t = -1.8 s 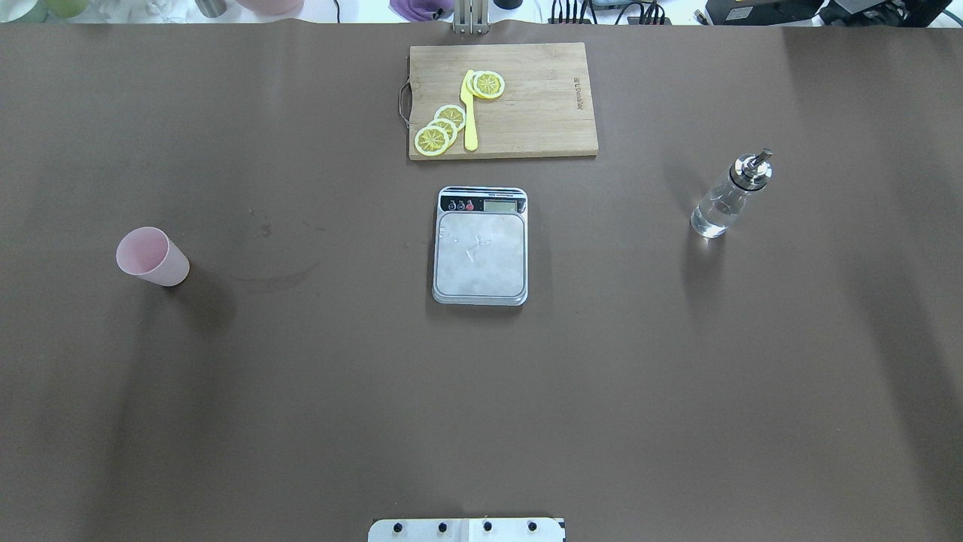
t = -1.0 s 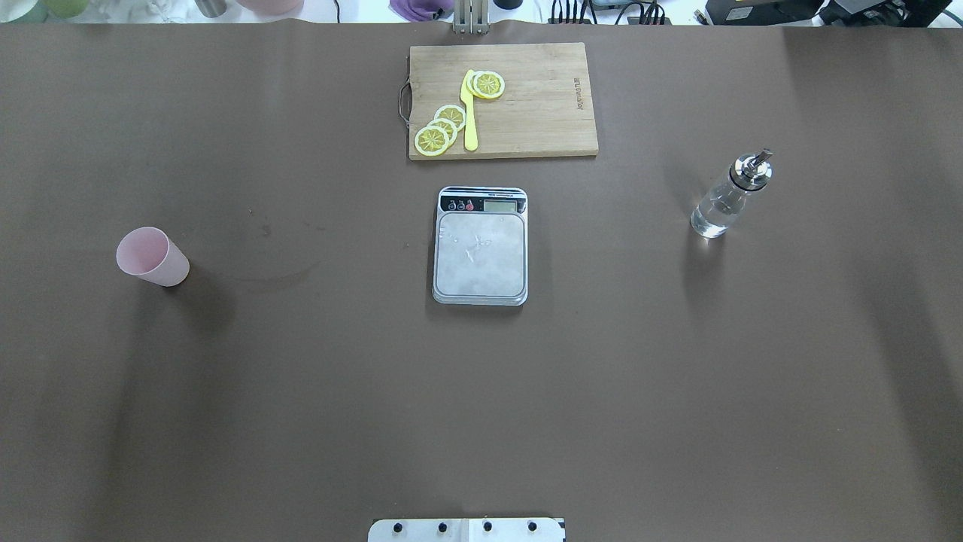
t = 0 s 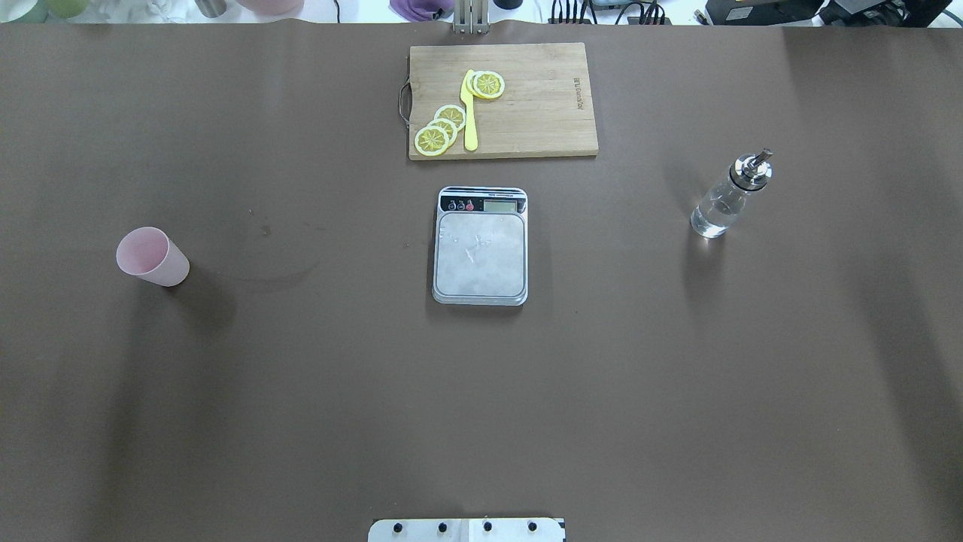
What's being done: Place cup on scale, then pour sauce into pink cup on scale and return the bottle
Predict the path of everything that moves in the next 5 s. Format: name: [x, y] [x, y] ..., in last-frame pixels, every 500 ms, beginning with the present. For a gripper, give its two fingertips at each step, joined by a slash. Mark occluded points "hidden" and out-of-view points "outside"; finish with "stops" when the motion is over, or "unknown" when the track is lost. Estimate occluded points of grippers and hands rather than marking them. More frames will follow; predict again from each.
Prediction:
pink plastic cup: [154, 257] [154, 257] [154, 257] [154, 257] [154, 257] [160, 255] [229, 227] [315, 214] [394, 221] [474, 227] [489, 234]
robot's left gripper: outside outside [33, 234]/[91, 223] [74, 257]/[129, 248] [94, 262]/[143, 256] [137, 256]/[142, 255] [245, 215]/[246, 215] [380, 217]/[382, 216] [457, 233]/[458, 233] stops
robot's right gripper: outside outside outside outside outside outside outside outside [961, 299]/outside stops

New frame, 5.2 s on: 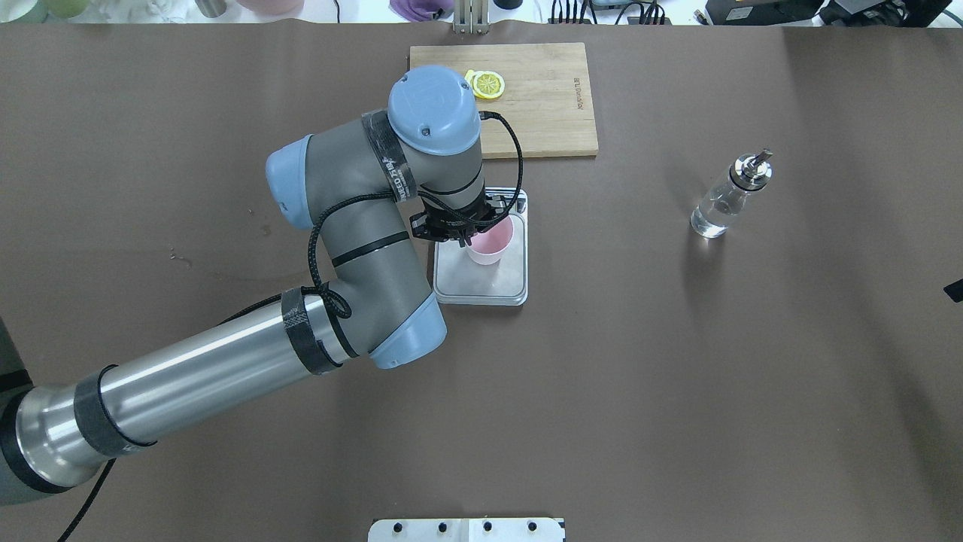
robot's left gripper: [461, 240]/[463, 239] [450, 238]/[466, 235] [373, 217]/[428, 206] [303, 208]/[359, 196] [237, 208]/[295, 198] [218, 203]/[276, 193] [186, 186]/[251, 178] [168, 177]/[234, 171] [167, 174]/[233, 168] stops
robot's right gripper: [959, 300]/outside [957, 301]/outside [947, 290]/outside [916, 267]/[944, 228] [861, 253]/[884, 214] [806, 227]/[827, 186] [798, 230]/[818, 189] [774, 242]/[792, 199] [749, 230]/[768, 189] [741, 227]/[762, 186] [738, 234]/[758, 195]

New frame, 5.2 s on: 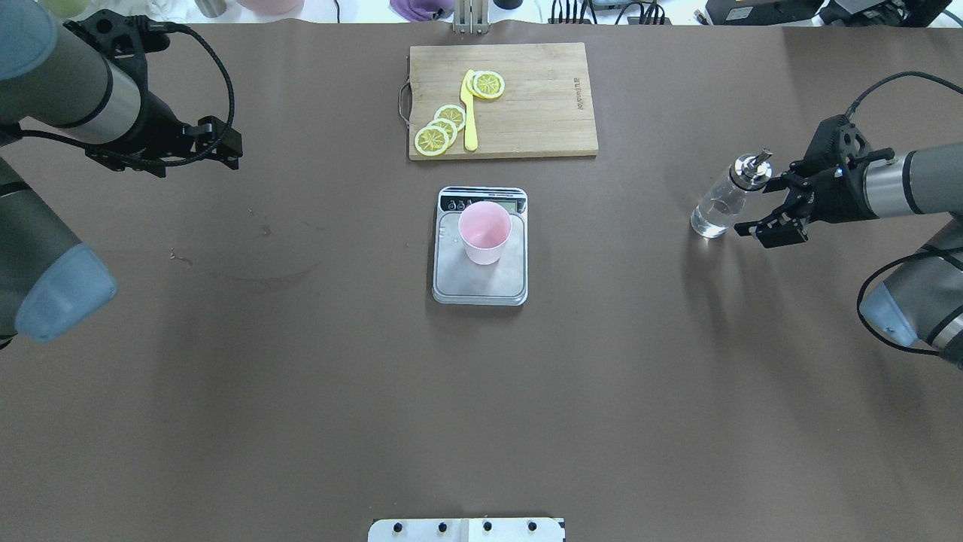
clear glass bottle with metal spout: [730, 196] [730, 196] [730, 196] [730, 196] [730, 196] [730, 196] [729, 197] [726, 198] [724, 196] [706, 197] [648, 206]
robot's left gripper: [164, 169]/[231, 162] [160, 164]/[227, 157] [159, 163]/[227, 156] [159, 163]/[227, 156] [159, 164]/[227, 157] [159, 163]/[227, 156] [159, 163]/[227, 156] [159, 163]/[227, 156] [155, 161]/[223, 154] [138, 162]/[207, 160] [135, 165]/[203, 164]
robot's right gripper: [739, 233]/[759, 194] [739, 230]/[761, 191] [732, 230]/[755, 193] [720, 228]/[744, 193] [715, 224]/[740, 189] [711, 218]/[738, 184] [705, 216]/[732, 185] [705, 211]/[726, 188] [702, 209]/[723, 187] [664, 215]/[686, 193] [614, 223]/[644, 198]

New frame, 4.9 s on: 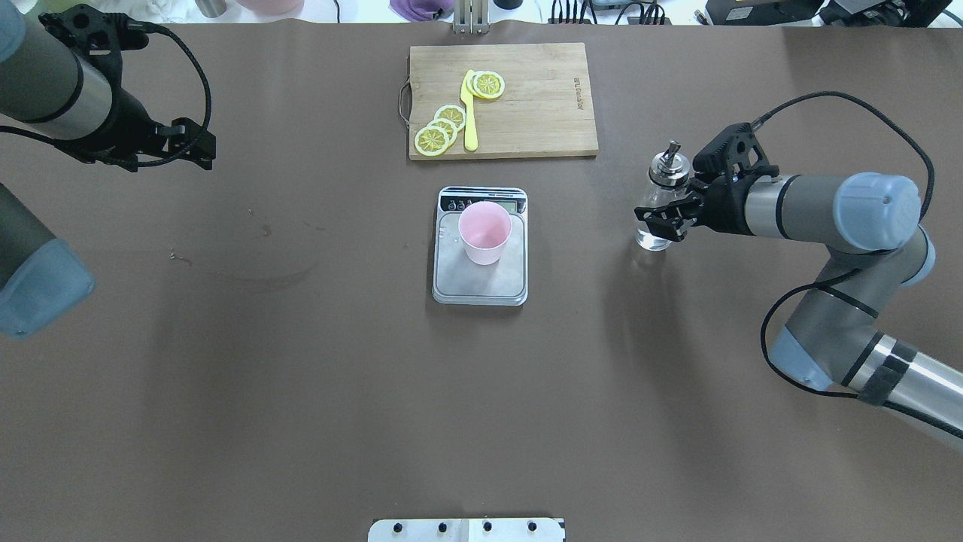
clear glass bottle with metal spout: [662, 200] [606, 224] hidden hidden [599, 219] [609, 217] [599, 216] [588, 206] [591, 202] stops
robot's right gripper: [623, 219]/[651, 196] [588, 239]/[622, 210] [588, 249]/[620, 217] [585, 246]/[617, 214] [581, 240]/[610, 206] [589, 239]/[609, 201] [588, 235]/[602, 195] [582, 227]/[589, 185] [586, 224]/[588, 181] [594, 220]/[594, 177] [595, 213]/[594, 170]

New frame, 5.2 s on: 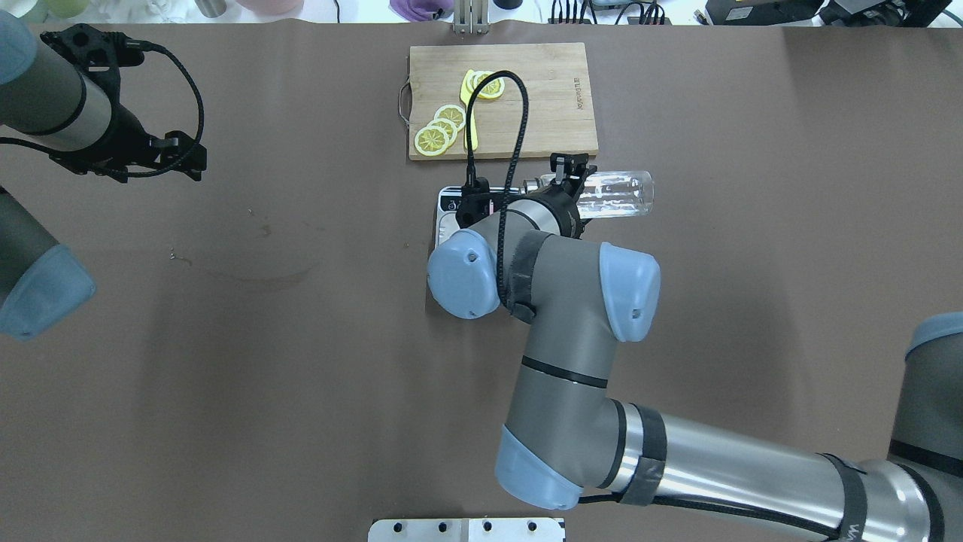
clear glass bottle with metal spout: [591, 194] [618, 197] [645, 199] [683, 197] [732, 191] [782, 184] [825, 195] [838, 206] [843, 213] [845, 217] [843, 222]
robot's right gripper: [589, 216]/[592, 173] [592, 225]/[607, 184] [616, 221]/[641, 184] [657, 205]/[687, 173] [717, 196]/[747, 170] [772, 197]/[799, 175] [801, 208]/[824, 190] [815, 222]/[837, 201] [823, 230]/[845, 208] stops

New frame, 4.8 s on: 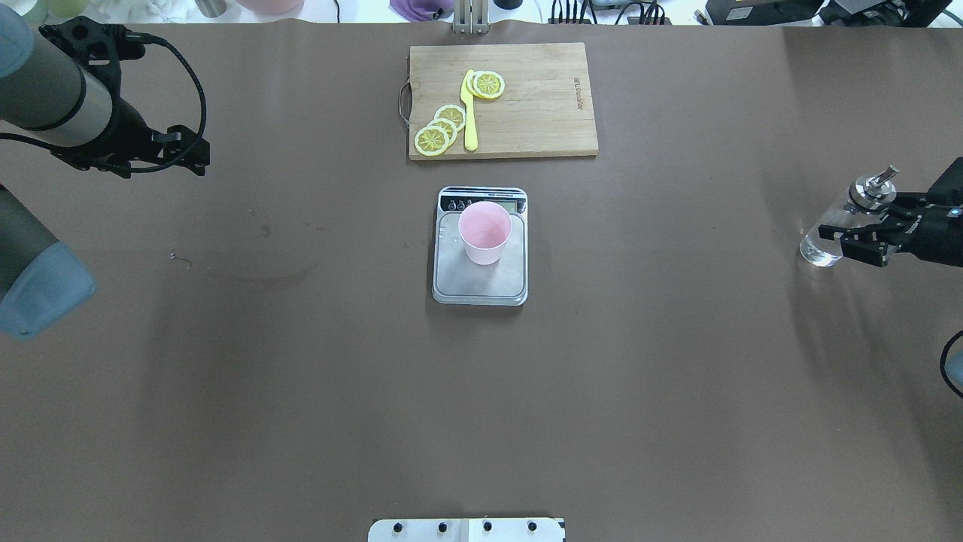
robot's left gripper: [130, 170]/[198, 168] [130, 170]/[199, 168] [130, 170]/[199, 168] [130, 170]/[199, 168] [128, 171]/[197, 169] [125, 173]/[194, 170] [125, 173]/[194, 171] [126, 174]/[195, 172] [125, 172]/[194, 172] [65, 135]/[131, 144] outside
robot's right gripper: [823, 234]/[845, 212] [829, 238]/[857, 210] [842, 251]/[872, 218] [885, 290]/[911, 254] [917, 304]/[942, 266] [954, 279]/outside outside outside outside outside outside

